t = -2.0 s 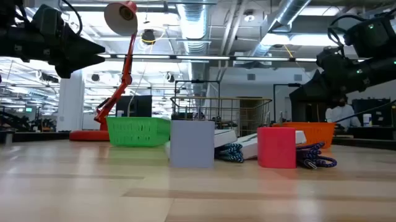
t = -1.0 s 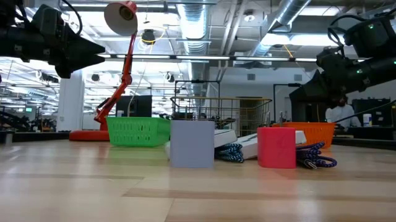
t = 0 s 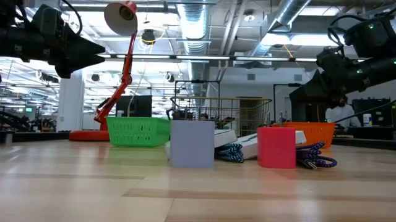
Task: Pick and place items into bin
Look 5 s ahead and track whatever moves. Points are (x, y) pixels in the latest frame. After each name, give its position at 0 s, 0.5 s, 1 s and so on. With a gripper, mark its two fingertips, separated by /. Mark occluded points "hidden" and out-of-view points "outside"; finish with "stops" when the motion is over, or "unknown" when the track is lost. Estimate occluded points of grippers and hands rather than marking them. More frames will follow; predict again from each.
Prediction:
robot's right gripper: (290, 98)/(291, 101) (290, 98)/(291, 101) (290, 98)/(291, 101) (283, 57)/(283, 66) (283, 52)/(283, 63) (287, 44)/(286, 55) (278, 66)/(281, 78) (280, 98)/(286, 112) (275, 114)/(289, 138) (270, 124)/(286, 148) (267, 124)/(283, 147)

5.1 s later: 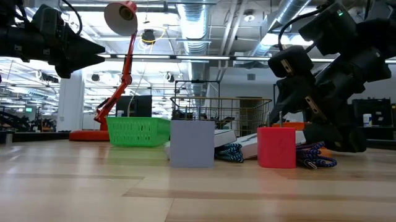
small white box: (267, 144) (267, 144) (266, 139) (264, 129) (260, 103) (255, 77) (277, 73) (296, 82) (305, 94) (310, 106) (307, 108)
robot's right gripper: (269, 127)/(285, 149) (274, 134)/(280, 142) (274, 130)/(278, 136) (270, 129)/(274, 134) (260, 103)/(263, 108) (259, 69)/(261, 74) (287, 69)/(289, 73) (308, 79)/(311, 83) (320, 92)/(323, 95) (320, 100)/(323, 102) (315, 101)/(318, 104)

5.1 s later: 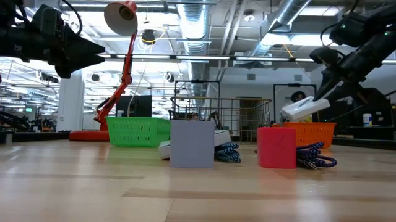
small white box: (306, 109) (305, 117) (304, 122) stops
robot's left gripper: (105, 60)/(105, 52) (105, 60)/(105, 52) (105, 60)/(105, 52) (105, 60)/(105, 52) (105, 59)/(105, 53) (105, 56)/(104, 43) (98, 44)/(94, 21) (98, 50)/(96, 27) (98, 45)/(96, 23) (89, 29)/(89, 27) (91, 56)/(91, 56)
robot's right gripper: (315, 102)/(318, 105) (313, 101)/(319, 107) (299, 71)/(303, 77) (286, 24)/(287, 34) (275, 38)/(278, 48) (254, 44)/(258, 56) stops

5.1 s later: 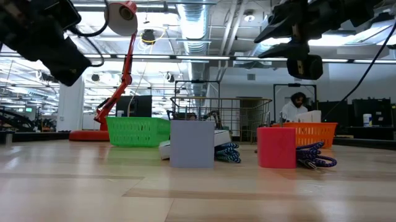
robot's left gripper: (90, 64)/(90, 64) (102, 101)/(102, 101) (115, 139)/(115, 139) (135, 150)/(135, 150) (145, 148)/(145, 148) (145, 149)/(145, 149) (151, 147)/(151, 147) stops
robot's right gripper: (256, 44)/(259, 56) (256, 44)/(259, 56) (256, 44)/(259, 56) (268, 52)/(271, 64) (270, 64)/(275, 75) (249, 91)/(255, 103) (247, 92)/(253, 104) (247, 92)/(253, 103) (247, 91)/(253, 102) (240, 93)/(249, 110) (234, 100)/(244, 119)

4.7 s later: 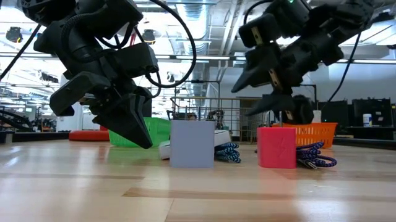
robot's left gripper: (151, 146)/(151, 146) (150, 147)/(150, 147) (154, 156)/(154, 156) stops
robot's right gripper: (235, 94)/(245, 114) (234, 112)/(244, 131) (225, 110)/(234, 129) (225, 112)/(235, 130) (224, 113)/(234, 131) (222, 112)/(233, 129) (219, 111)/(230, 128) (218, 111)/(228, 128) (215, 109)/(225, 125) (216, 108)/(226, 125) (203, 123)/(214, 141)

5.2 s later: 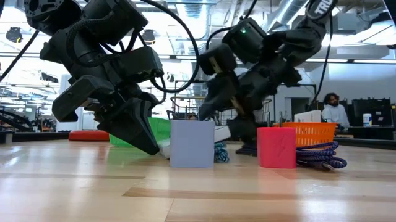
small white box: (304, 122) (304, 122) (304, 122) (304, 122) (304, 122) (304, 122) (304, 122) (304, 122) (307, 122) (313, 124) (317, 125)
large white box: (194, 141) (193, 136) (207, 125) (236, 93) (266, 73) (291, 78) (299, 88) (302, 97) (300, 113) (300, 126) (299, 130)
robot's left gripper: (155, 156)/(155, 156) (156, 156)/(156, 156) (156, 152)/(156, 152) (163, 107)/(163, 107) (145, 70)/(145, 70) (150, 8)/(150, 8) outside outside outside (147, 0)/(147, 0) outside
robot's right gripper: (198, 125)/(209, 143) (204, 128)/(206, 131) (219, 115)/(221, 118) (245, 81)/(246, 83) (278, 65)/(279, 66) (295, 71)/(297, 73) (302, 79)/(304, 80) (308, 89)/(309, 90) (303, 99)/(308, 100) (293, 91)/(307, 97) (267, 30)/(277, 41)

